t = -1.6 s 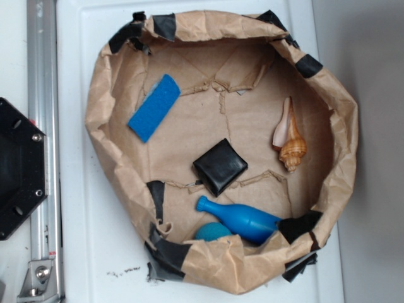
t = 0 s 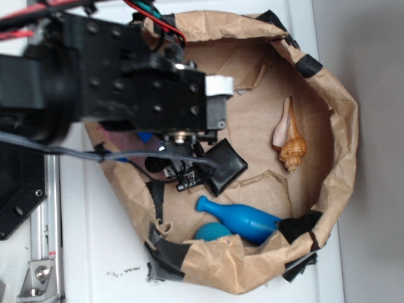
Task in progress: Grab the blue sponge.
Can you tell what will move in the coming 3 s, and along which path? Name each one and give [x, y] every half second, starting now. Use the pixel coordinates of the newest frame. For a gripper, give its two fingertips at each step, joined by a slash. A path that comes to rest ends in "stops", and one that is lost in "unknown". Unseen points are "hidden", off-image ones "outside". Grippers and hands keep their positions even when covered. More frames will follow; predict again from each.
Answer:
blue sponge: [154, 108] [151, 106] [149, 104] [146, 101] [146, 99] [148, 97] [149, 96]
black square wallet: [220, 167] [221, 164] [223, 162] [224, 159] stops
black robot gripper: [177, 140]/[155, 88] [172, 132]/[150, 87] [167, 124]/[146, 86] [163, 116]/[141, 85] [163, 114]/[142, 84] [164, 114]/[144, 83] [165, 114]/[145, 82]

